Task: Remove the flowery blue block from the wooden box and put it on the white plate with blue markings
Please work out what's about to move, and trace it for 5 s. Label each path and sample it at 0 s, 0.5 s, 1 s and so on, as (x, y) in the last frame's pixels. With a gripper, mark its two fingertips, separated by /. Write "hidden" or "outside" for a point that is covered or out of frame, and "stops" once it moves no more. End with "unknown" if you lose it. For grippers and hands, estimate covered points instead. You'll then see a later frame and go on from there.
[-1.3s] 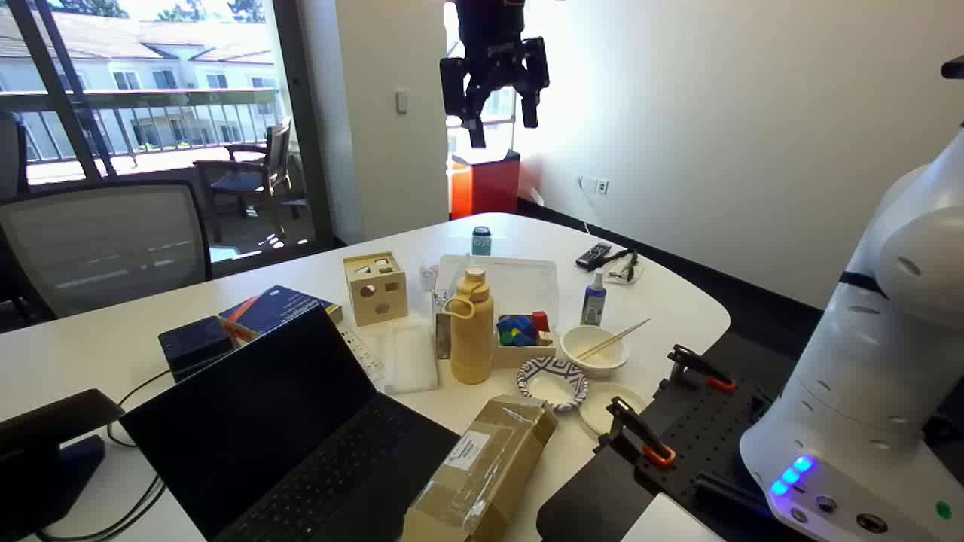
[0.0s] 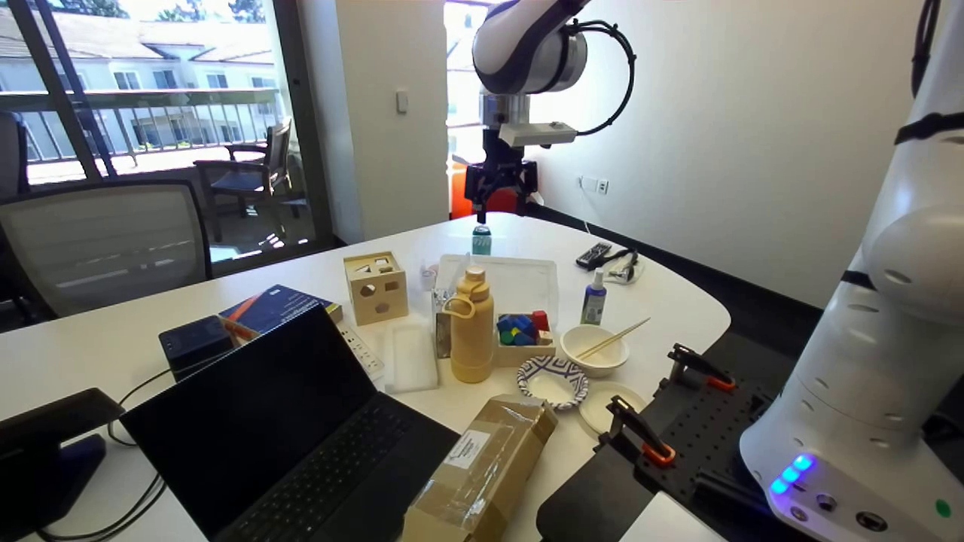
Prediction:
blue flower-shaped block: (523, 324) (523, 324) (523, 324) (523, 324) (523, 324) (524, 325) (525, 323) (527, 319) (529, 315) (541, 340) (549, 372)
gripper: (517, 216)/(482, 223) (547, 245)/(514, 248) (543, 281)/(511, 284) (537, 302)/(506, 306) (539, 311)/(508, 316) (539, 319)/(515, 323) (531, 324)/(524, 325) (530, 323)/(523, 324) (536, 310)/(529, 311) (553, 332)/(545, 333) (554, 358)/(546, 359)

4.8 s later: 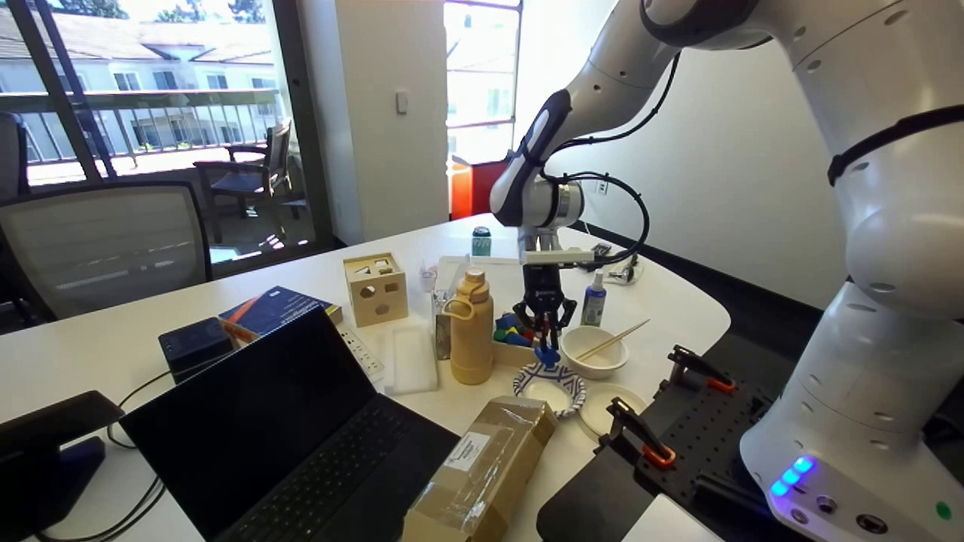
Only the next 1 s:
blue flower-shaped block: (548, 355) (551, 396) (551, 399)
gripper: (554, 349)/(545, 350) (559, 360)/(540, 362) (562, 334)/(522, 336)

